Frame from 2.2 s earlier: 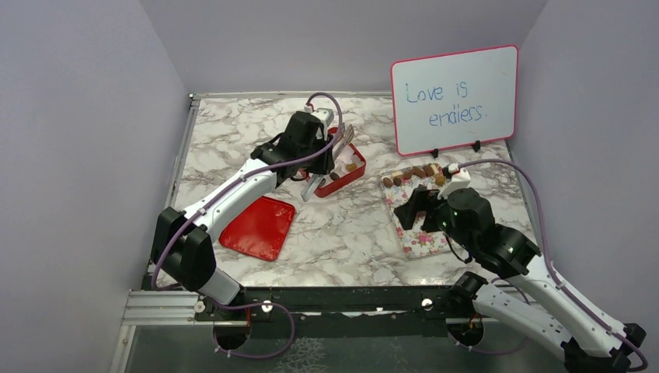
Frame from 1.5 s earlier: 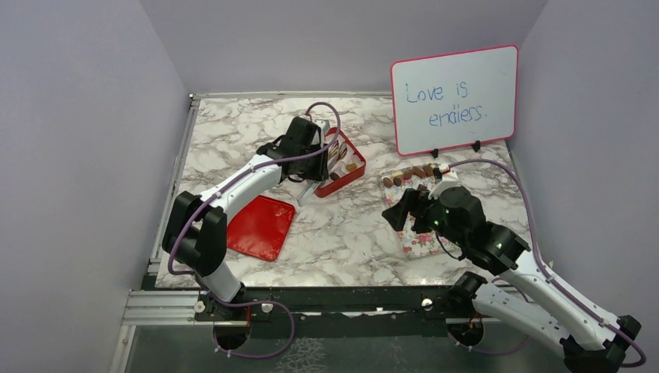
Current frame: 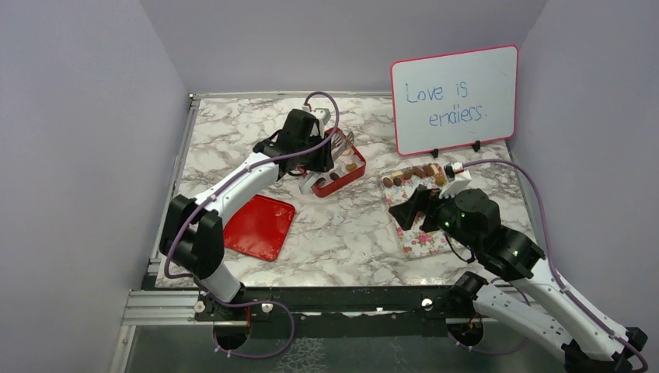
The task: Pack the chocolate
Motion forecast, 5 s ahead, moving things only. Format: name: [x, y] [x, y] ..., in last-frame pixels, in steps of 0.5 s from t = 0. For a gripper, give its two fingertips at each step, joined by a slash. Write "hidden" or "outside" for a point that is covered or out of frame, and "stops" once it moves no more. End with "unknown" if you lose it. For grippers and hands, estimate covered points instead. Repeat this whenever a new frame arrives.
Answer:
metal tongs: [327, 162] [334, 167] [356, 189] [375, 207] [386, 220] [389, 225] [389, 225] [372, 206] [355, 186] [325, 178] [314, 179]
dark chocolate piece: hidden hidden [421, 212] [421, 212] [421, 212] [421, 212] [421, 212] [402, 188] [382, 163] hidden hidden
robot's left gripper: [323, 164]/[332, 165] [330, 166]/[338, 169] [356, 194]/[364, 200] [375, 209]/[383, 216] [383, 226]/[390, 234] [386, 226]/[393, 234] [387, 226]/[392, 232] [385, 222]/[391, 228] [359, 189]/[366, 193] [320, 179]/[328, 182] [308, 181]/[316, 183]
robot's right gripper: [391, 208]/[417, 205] [397, 208]/[424, 206] [422, 187]/[451, 188] [441, 179]/[471, 182] [444, 179]/[474, 182] [448, 180]/[478, 183] [447, 180]/[477, 183] [438, 184]/[467, 186] [423, 191]/[452, 191] [413, 191]/[443, 191] [412, 191]/[441, 190]

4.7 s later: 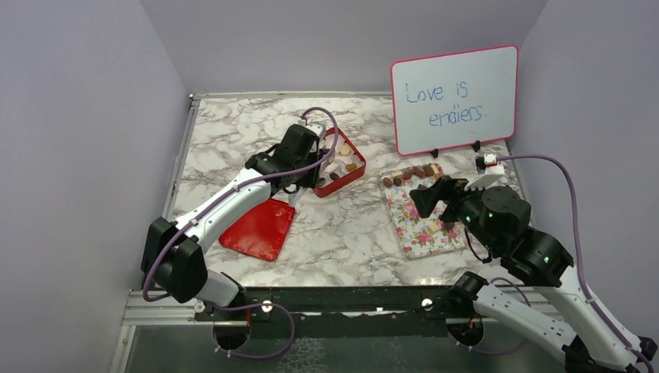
metal tongs: [313, 175] [314, 182] [314, 180] [320, 180] [336, 183] [351, 185] [368, 198] [383, 205] stops
robot's left gripper: [310, 177]/[318, 179] [309, 183]/[316, 185] [309, 181]/[319, 183] [309, 176]/[318, 179] [319, 169]/[327, 172] [350, 187]/[357, 192] [374, 208]/[380, 214] [380, 211]/[386, 218] stops
robot's right gripper: [412, 191]/[442, 190] [412, 191]/[442, 190] [417, 191]/[445, 190] [413, 194]/[441, 193] [413, 194]/[440, 193] [417, 184]/[444, 185] [432, 179]/[459, 181] [435, 179]/[463, 180] [439, 180]/[466, 181] stops

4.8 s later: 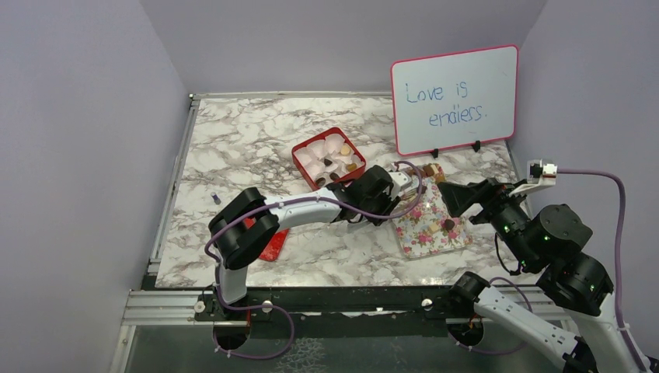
metal tongs: [387, 208] [376, 200] [366, 192] [369, 191] [383, 203] [388, 211] [387, 211] [381, 204] [357, 193] [318, 179] [309, 184]
cream square chocolate: [414, 197] [413, 196] [412, 195] [412, 195] [412, 195] [412, 195] [412, 193] [407, 185] [380, 169] [339, 151] hidden
robot's left gripper: [382, 212]/[387, 218] [377, 204]/[383, 209] [360, 188]/[366, 191] [367, 189]/[374, 193] [381, 207]/[387, 212] [383, 214]/[391, 219] [383, 215]/[389, 219] [382, 209]/[389, 213] [352, 192]/[359, 195] [312, 179]/[320, 180] [304, 184]/[312, 186]
robot's right gripper: [441, 182]/[468, 182] [439, 183]/[466, 184] [426, 192]/[454, 193] [430, 191]/[457, 192] [442, 190]/[468, 192] [446, 191]/[472, 193] [444, 193]/[471, 195] [439, 195]/[466, 197] [433, 197]/[460, 200] [424, 196]/[452, 199] [424, 196]/[451, 199]

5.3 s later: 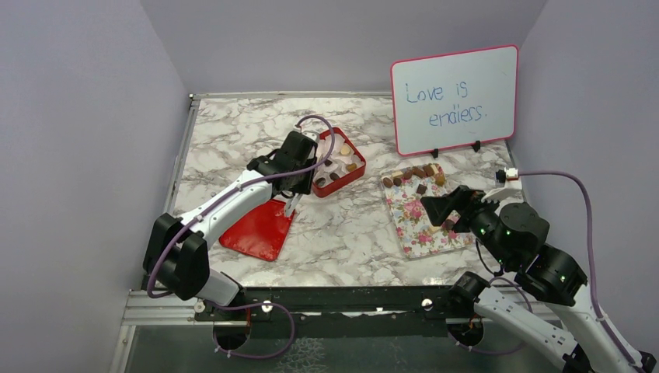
metal tongs: [306, 186] [306, 186] [306, 185] [309, 176] [326, 179] [369, 203] [389, 223] [401, 237] [403, 240] [403, 239] [394, 226]
cream square chocolate: [435, 227] [435, 227] [435, 227] [435, 227] [435, 227] [435, 227] [435, 227] [435, 227] [435, 227] [434, 226] [425, 209]
robot's left gripper: [301, 185]/[308, 187] [299, 186]/[307, 188] [298, 186]/[308, 188] [307, 174]/[317, 177] [324, 180]/[333, 182] [366, 204]/[374, 209] [387, 225]/[394, 232] [397, 235]/[405, 244] [400, 239]/[405, 246] [399, 237]/[404, 243] [393, 228]/[398, 233]
robot's right gripper: [424, 197]/[451, 199] [424, 197]/[451, 199] [424, 197]/[450, 199] [423, 198]/[449, 200] [426, 194]/[452, 196] [434, 188]/[459, 189] [435, 187]/[461, 189] stops

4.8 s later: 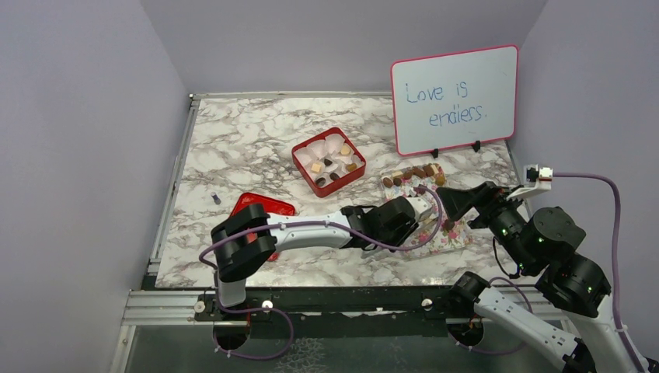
metal tongs: [401, 238] [380, 202] [336, 181] [300, 166] [298, 170] [298, 170] [302, 163] [315, 164] [343, 180] [359, 186] [365, 191]
cream square chocolate: [432, 224] [410, 179] hidden hidden hidden hidden hidden hidden hidden [306, 158] [306, 158]
robot's left gripper: [397, 234]/[402, 240] [379, 201]/[385, 205] [333, 170]/[340, 172] [297, 166]/[305, 167] [293, 169]/[300, 170] [290, 169]/[300, 170] [297, 162]/[306, 163] [309, 164]/[318, 166] [344, 183]/[352, 187] [357, 187]/[365, 193] [361, 188]/[369, 194]
robot's right gripper: [440, 187]/[465, 189] [435, 191]/[461, 193] [423, 194]/[448, 195] [421, 195]/[446, 195] [421, 195]/[446, 195] [421, 195]/[446, 195] [421, 195]/[446, 195] [421, 195]/[446, 195] [427, 189]/[453, 190] stops

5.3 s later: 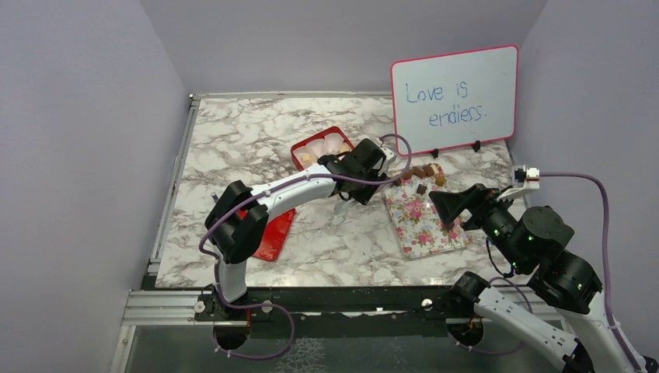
metal tongs: [367, 194] [368, 194] [369, 193] [368, 190] [354, 176] [326, 158] [319, 158] [312, 159] [316, 160] [324, 163] [328, 165]
round brown chocolate: [387, 182] [387, 182] [388, 182] [389, 176] [374, 159] [344, 136] hidden hidden hidden hidden hidden
robot's left gripper: [360, 192]/[368, 198] [364, 194]/[372, 201] [365, 196]/[371, 201] [367, 191]/[373, 196] [360, 181]/[366, 186] [317, 157]/[324, 159] [308, 159]/[315, 162] [304, 159]/[312, 162] [304, 160]/[312, 162] [315, 157]/[323, 159] [342, 173]/[349, 177]

